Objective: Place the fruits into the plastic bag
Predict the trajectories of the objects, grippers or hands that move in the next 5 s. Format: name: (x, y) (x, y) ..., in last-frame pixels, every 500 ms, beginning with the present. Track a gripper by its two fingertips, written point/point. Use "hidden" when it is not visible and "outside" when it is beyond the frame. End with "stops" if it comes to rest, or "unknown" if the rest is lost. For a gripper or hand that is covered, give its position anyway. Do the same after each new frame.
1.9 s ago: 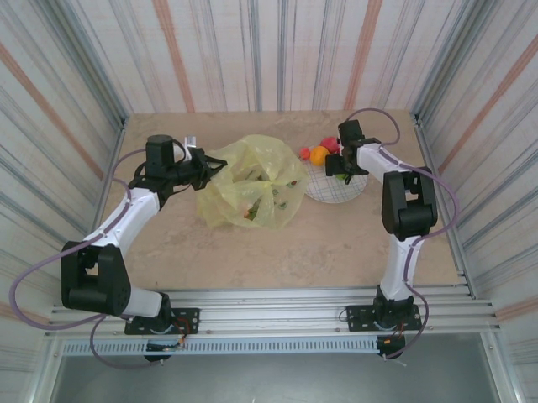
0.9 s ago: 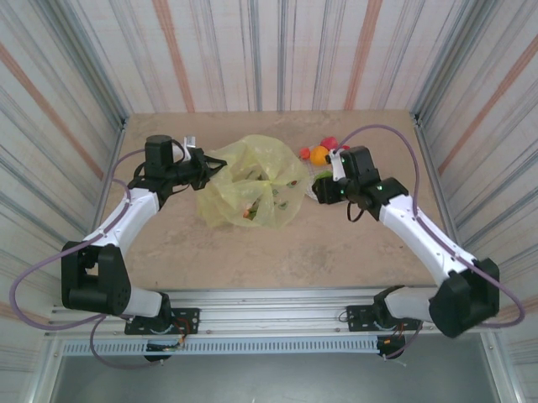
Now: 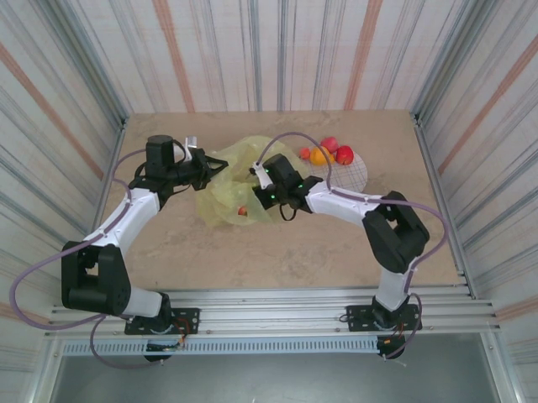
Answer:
green fruit: hidden (244, 188) (248, 197) (253, 206) stops
red apple: (344, 155) (344, 155) (344, 155) (344, 155) (344, 155) (344, 155) (344, 155) (344, 156) (344, 156) (336, 162) (321, 171)
robot's right gripper: (244, 201)/(260, 194) (230, 181)/(251, 178) (238, 179)/(262, 175) (257, 197)/(280, 189) (279, 188)/(302, 179) (325, 164)/(351, 165) (339, 152)/(363, 156) (336, 154)/(357, 157) (339, 155)/(356, 158) (343, 157)/(357, 160) (338, 166)/(353, 169)

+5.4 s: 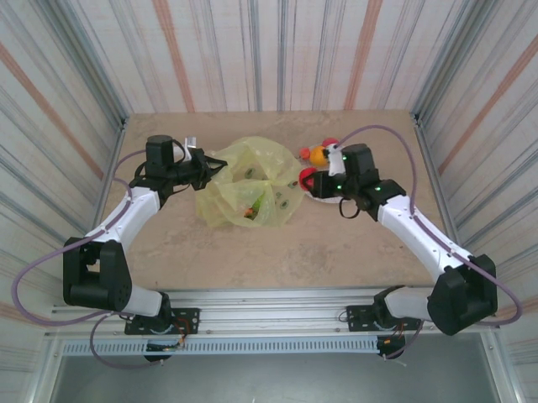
red apple: (308, 179) hidden hidden (240, 200) (244, 209) (245, 211) (245, 209) (243, 205) stops
robot's left gripper: (226, 164)/(226, 164) (226, 165)/(226, 165) (226, 165)/(226, 165) (226, 165)/(226, 165) (226, 165)/(226, 165) (226, 165)/(226, 165) (225, 165)/(225, 165) (219, 163)/(219, 163) (215, 162)/(215, 162) stops
robot's right gripper: (303, 182)/(317, 181) (270, 210)/(281, 204) (237, 196)/(250, 191) (228, 195)/(246, 189) (242, 193)/(261, 186) (264, 195)/(282, 187) (280, 193)/(297, 183) (314, 162)/(337, 161) (311, 157)/(333, 150) (308, 163)/(328, 150) (309, 164)/(326, 149)

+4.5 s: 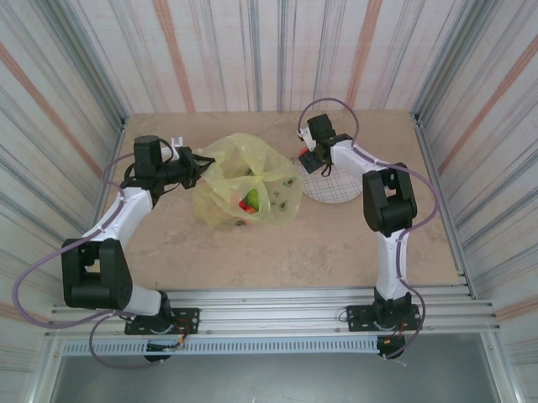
orange-yellow pear: hidden hidden hidden hidden hidden (269, 187) (261, 185) (247, 180) (245, 191) (248, 196) (249, 195)
robot's right gripper: (308, 163)/(328, 150) (309, 164)/(326, 149) (312, 165)/(325, 153) (316, 168)/(333, 160) (292, 192)/(308, 183) (267, 199)/(282, 191) (243, 195)/(258, 189) (235, 184)/(255, 177) (236, 189)/(257, 182) (251, 186)/(272, 177) (268, 180)/(288, 170)

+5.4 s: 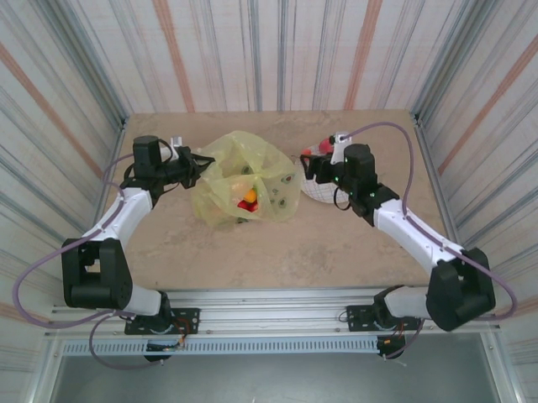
yellow plastic bag: (245, 178) (244, 177) (244, 177) (244, 177) (244, 177) (244, 177) (244, 177) (243, 177) (239, 177) (232, 176) (234, 176)
orange-yellow pear: (249, 194) (247, 193) (246, 192) (246, 192) (246, 192) (246, 192) (246, 192) (246, 192) (244, 192) (237, 191) (239, 191)
small peach: (305, 154) (305, 154) (305, 154) (305, 154) (306, 156) (308, 158) (311, 166) (314, 173) hidden (252, 203) (252, 201)
robot's right gripper: (302, 157)/(326, 155) (303, 149)/(324, 152) (298, 151)/(316, 153) (299, 151)/(313, 152) (300, 152)/(313, 153) (302, 154)/(313, 155) (307, 156)/(317, 157) (292, 184)/(302, 183) (252, 189)/(262, 187) (229, 192)/(242, 189) (241, 187)/(255, 184)

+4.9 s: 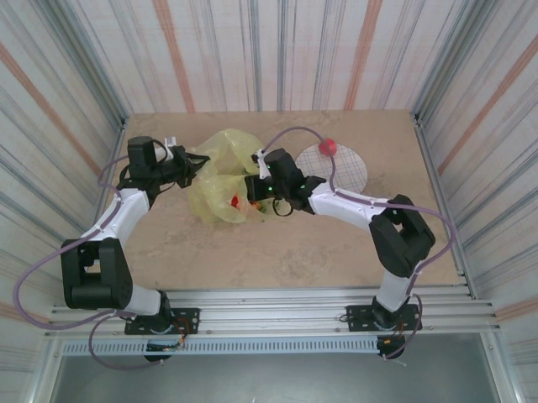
small peach: (252, 201) (249, 203) (246, 205) stops
pink-red round fruit: (328, 148) hidden hidden hidden hidden hidden hidden hidden hidden (285, 182) (257, 185)
robot's right gripper: (237, 187)/(251, 185) (264, 194)/(278, 191) (293, 171)/(314, 170) (314, 150)/(341, 151) (318, 154)/(344, 149) (318, 149)/(339, 144) (319, 152)/(336, 147) (320, 153)/(334, 149) (312, 158)/(328, 156) (275, 199)/(289, 191) (248, 199)/(261, 193)

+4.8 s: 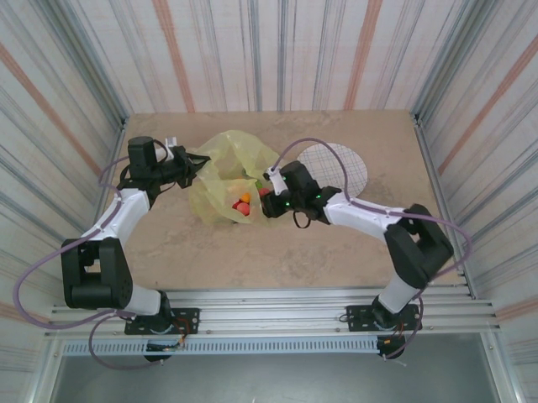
pink-red round fruit: (266, 196) (244, 170) (240, 170) (237, 170) stops
robot's right gripper: (257, 204)/(270, 197) (236, 177)/(250, 171) (235, 172)/(255, 166) (245, 178)/(266, 170) (268, 181)/(285, 171) (275, 168)/(291, 154) (268, 184)/(280, 162) (260, 181)/(266, 158) (258, 169)/(260, 159) (274, 145)/(274, 145) (281, 146)/(281, 146)

